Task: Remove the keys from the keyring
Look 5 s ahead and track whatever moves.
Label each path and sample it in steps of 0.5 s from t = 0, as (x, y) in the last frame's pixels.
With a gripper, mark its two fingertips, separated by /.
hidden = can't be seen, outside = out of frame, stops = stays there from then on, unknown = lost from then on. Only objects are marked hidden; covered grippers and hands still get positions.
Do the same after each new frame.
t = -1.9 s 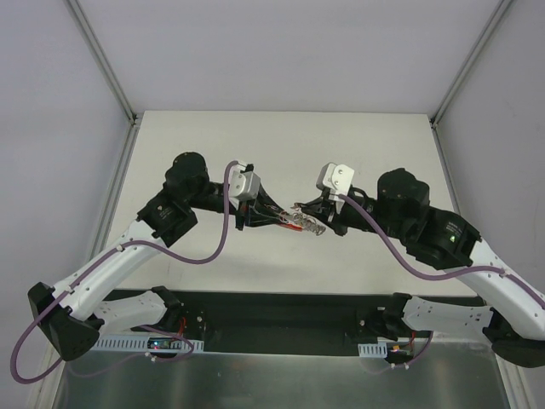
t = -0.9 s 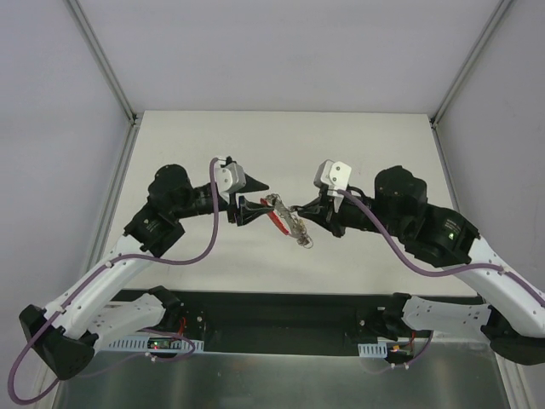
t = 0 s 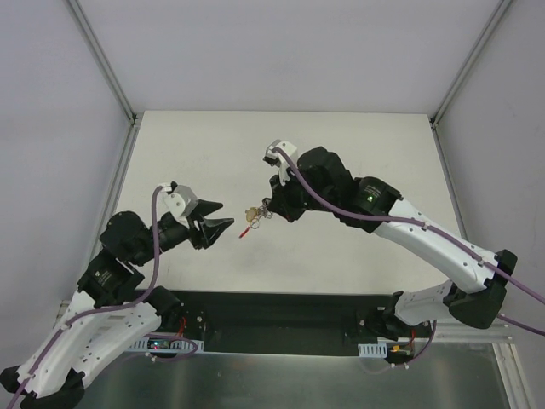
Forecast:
metal keyring holder with red handle: (255, 221) (265, 209) (269, 199) (273, 204) (275, 207) (275, 209) (275, 212) stops
key with black tag: (267, 204) (277, 192) (280, 190) (280, 196) (280, 200) (280, 201) (280, 201) (282, 202) stops
key with yellow tag: (251, 214) hidden (279, 207) (280, 212) (282, 214) (282, 216) (282, 219) (283, 221) (282, 225) stops
robot's left gripper: (224, 204)/(234, 218) (250, 220)/(253, 230) (275, 216)/(278, 223) (270, 194)/(275, 201) (272, 201)/(277, 210) (272, 203)/(275, 211) (272, 205)/(275, 213) (272, 205)/(275, 212) (272, 204)/(275, 210) stops
robot's right gripper: (270, 205)/(270, 205) (278, 195)/(278, 195) (281, 193)/(281, 193) (280, 196)/(280, 196) (280, 201)/(280, 200) (281, 203)/(281, 203) (282, 204)/(282, 204) stops

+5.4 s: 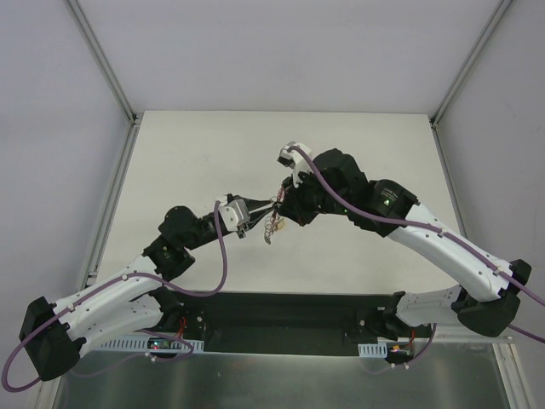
metal keyring holder with red handle: (275, 215) (276, 219) (278, 218) (278, 216) (277, 214) (276, 215) (275, 216) (275, 217) (277, 218) (275, 217) (292, 224)
key with yellow tag: (280, 225) (282, 227) (284, 226) (286, 225) (282, 225) (280, 226) (283, 225) (282, 226) (284, 227) (282, 225) (300, 230)
robot's left gripper: (273, 201)/(275, 206) (277, 207)/(278, 211) (280, 209)/(280, 210) (278, 206)/(278, 207) (277, 206)/(277, 207) (277, 208)/(278, 209) stops
robot's right gripper: (280, 210)/(280, 210) (281, 213)/(281, 213) (283, 213)/(283, 213) (292, 212)/(292, 212) (290, 214)/(290, 213) stops

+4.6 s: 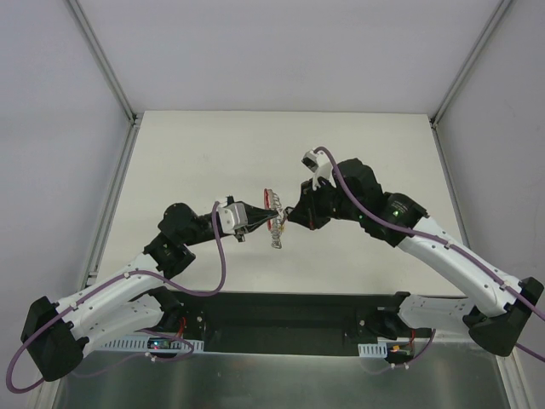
metal keyring holder with red handle: (274, 217) (296, 226) (289, 222) (282, 220) (287, 223) (288, 224) stops
key with yellow tag: (282, 225) (305, 231) (297, 228) hidden hidden (292, 232) (295, 233) (295, 235) hidden hidden hidden
robot's left gripper: (279, 212)/(279, 213) (278, 210)/(278, 211) (273, 211)/(277, 225) (277, 219)/(279, 232) (282, 217)/(284, 228) (283, 211)/(286, 221) (284, 214)/(285, 218) (286, 214)/(287, 220) (286, 213)/(286, 215) (281, 210)/(282, 211) (280, 208)/(281, 212)

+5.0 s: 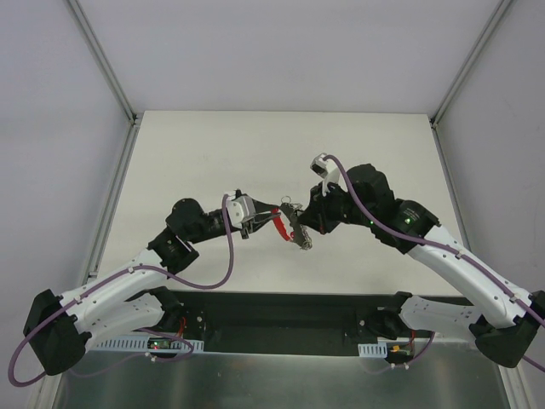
robot's left gripper: (279, 206)/(281, 212) (275, 213)/(277, 220) (286, 224)/(287, 233) (290, 215)/(292, 223) (292, 213)/(294, 218) (291, 213)/(291, 214) (288, 212)/(288, 213) (286, 212)/(286, 213) (286, 212)/(286, 213) (288, 216)/(288, 217) (289, 218)/(289, 219)

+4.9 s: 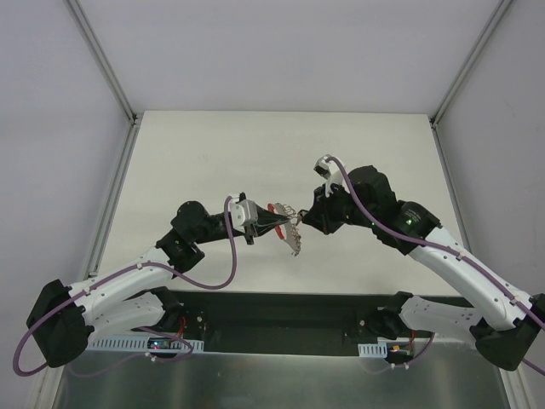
robot's left gripper: (288, 218)/(289, 219) (289, 218)/(289, 219) (286, 219)/(286, 220) (286, 221)/(286, 222) (283, 218)/(283, 219) (278, 215)/(279, 217) (267, 206)/(271, 217) (282, 216)/(284, 223) (286, 215)/(288, 225) (285, 219)/(288, 230) (279, 209)/(285, 224)

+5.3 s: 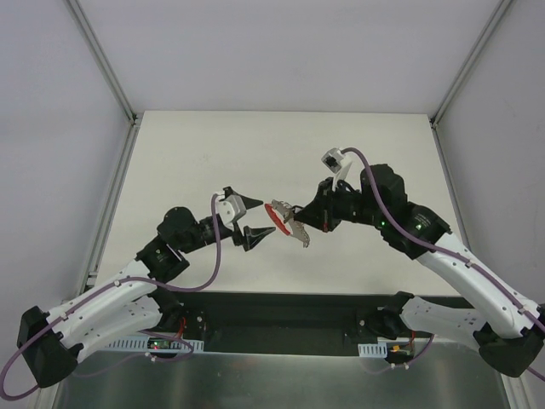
metal keyring holder with red handle: (287, 221) (287, 234) (291, 245) (288, 252) (286, 261) (283, 267) (283, 266) (286, 258) (296, 242) (301, 226) (287, 228)
key with black tag: (297, 210) (295, 220) (292, 236) (296, 223) hidden hidden hidden hidden hidden hidden hidden
key with yellow tag: hidden hidden (302, 222) hidden hidden (282, 275) hidden hidden hidden hidden hidden
robot's left gripper: (264, 203)/(275, 227) (273, 209)/(276, 236) (284, 243)/(283, 245) (284, 251)/(283, 252) (279, 258)/(278, 259) (277, 261)/(276, 263) (277, 262)/(276, 263) (278, 255)/(277, 256) (292, 235)/(292, 236) (291, 188)/(291, 202) (246, 162)/(256, 173)
robot's right gripper: (295, 215)/(295, 215) (295, 225)/(295, 225) (294, 239)/(294, 239) (316, 186)/(321, 186) (307, 249)/(310, 239) (290, 269)/(293, 249) (289, 251)/(289, 250) (300, 241)/(300, 240) (311, 228)/(311, 228) (308, 211)/(308, 210) (295, 215)/(295, 214)

